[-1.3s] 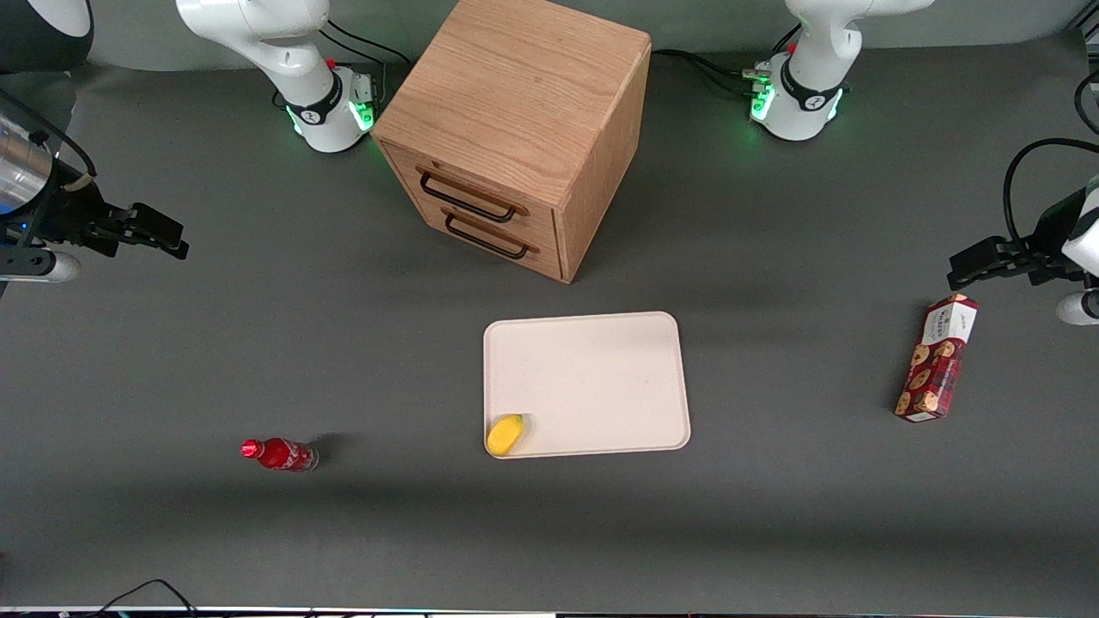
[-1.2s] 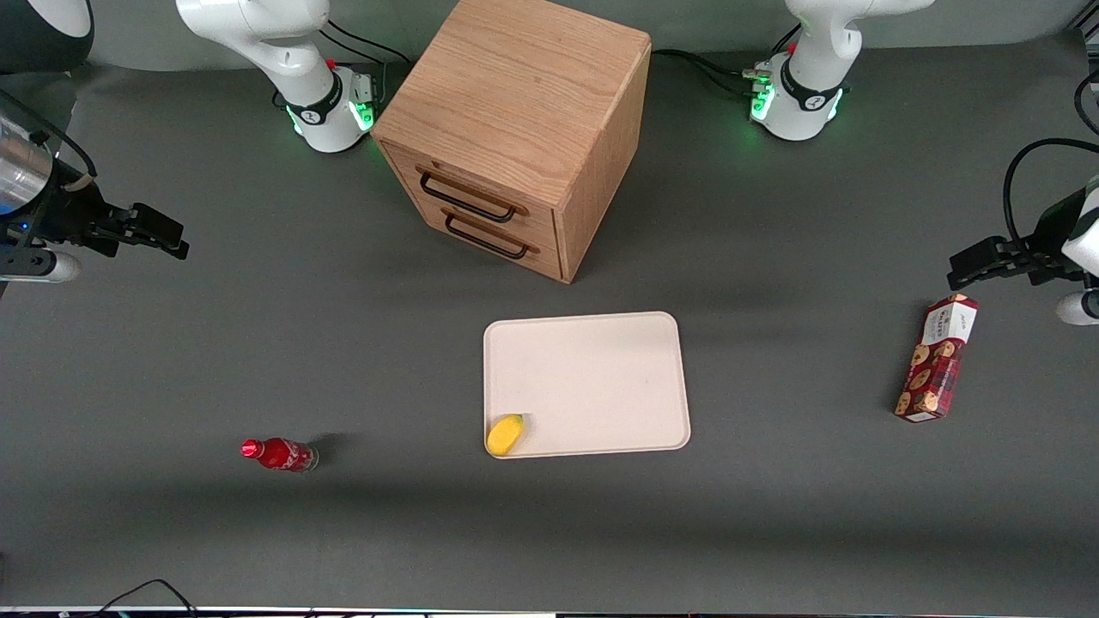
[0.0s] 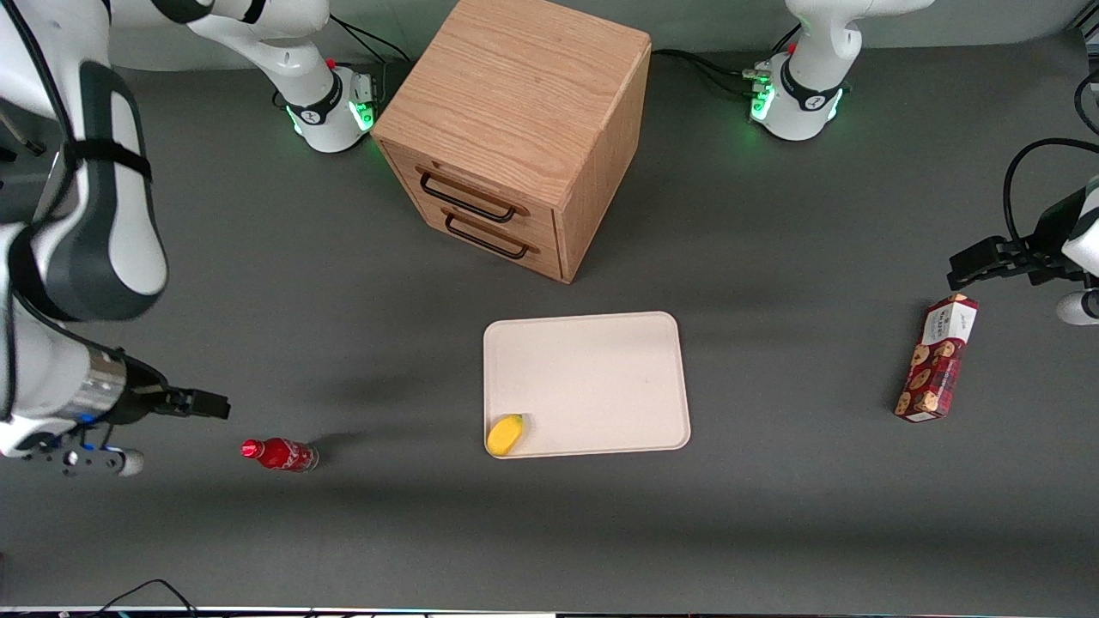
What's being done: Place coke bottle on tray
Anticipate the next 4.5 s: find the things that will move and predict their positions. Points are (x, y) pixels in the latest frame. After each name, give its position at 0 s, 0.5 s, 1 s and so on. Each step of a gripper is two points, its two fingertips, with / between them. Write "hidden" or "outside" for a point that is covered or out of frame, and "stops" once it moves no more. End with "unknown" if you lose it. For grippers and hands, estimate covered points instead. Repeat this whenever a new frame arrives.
red coke bottle: (282, 453) (282, 453) (282, 453) (283, 453) (278, 453) (337, 381) (417, 335) (492, 350) (507, 363) (507, 366)
gripper: (170, 408)/(226, 412) (216, 445)/(268, 447) (237, 455)/(287, 457) (259, 456)/(281, 457) (253, 454)/(275, 454) (241, 372)/(266, 374) (407, 315)/(431, 323) (480, 338)/(501, 346) (493, 352)/(513, 359) (480, 351)/(520, 363)

